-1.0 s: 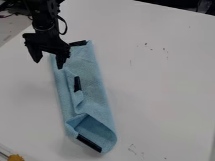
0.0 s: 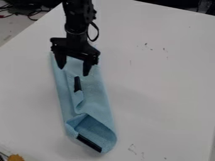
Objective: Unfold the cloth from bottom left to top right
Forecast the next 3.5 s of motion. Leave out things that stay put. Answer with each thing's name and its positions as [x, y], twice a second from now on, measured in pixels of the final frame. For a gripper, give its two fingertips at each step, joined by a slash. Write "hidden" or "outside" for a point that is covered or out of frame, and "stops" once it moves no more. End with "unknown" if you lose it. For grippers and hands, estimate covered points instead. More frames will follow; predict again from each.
light blue cloth: [84, 96] [84, 96] [84, 96] [82, 96] [82, 95] [87, 88] [101, 86] [103, 85]
black robot gripper: [61, 69]/[85, 76] [65, 76]/[84, 81] [70, 82]/[85, 86] [72, 82]/[79, 84] [80, 76]/[83, 77] [119, 66]/[122, 67] [144, 69]/[147, 69] [143, 67]/[157, 70]

